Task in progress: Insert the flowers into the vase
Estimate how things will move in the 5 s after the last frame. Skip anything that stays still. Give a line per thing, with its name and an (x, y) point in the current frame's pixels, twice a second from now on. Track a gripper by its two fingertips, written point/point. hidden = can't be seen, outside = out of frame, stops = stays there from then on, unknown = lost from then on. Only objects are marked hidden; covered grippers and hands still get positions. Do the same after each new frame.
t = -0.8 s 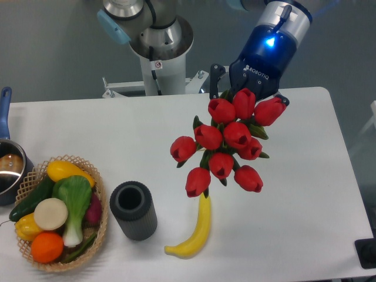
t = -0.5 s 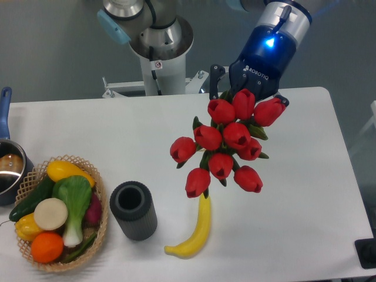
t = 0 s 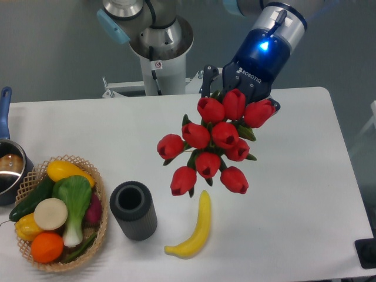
red tulip bouquet: (213, 141) (197, 147) (156, 159) (117, 173) (87, 186) (89, 191) (91, 194) (94, 196) (100, 197) (108, 200) (109, 198)
gripper: (219, 144)/(201, 133) (208, 147)/(190, 135) (175, 159)/(158, 146) (124, 182)/(111, 167) (115, 188)/(104, 172) (116, 196)/(106, 180) (117, 203)/(108, 187) (118, 200)/(109, 184) (119, 200)/(111, 185) (128, 205)/(119, 190) (129, 204)/(120, 188)

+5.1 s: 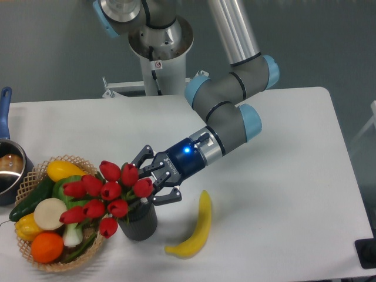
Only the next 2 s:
red tulip bouquet: (109, 198) (117, 196) (117, 195) (115, 195) (113, 195)
gripper: (130, 204)/(120, 188) (138, 209)/(121, 179) (153, 209)/(132, 177) (170, 201)/(146, 174) (211, 167)/(180, 149)

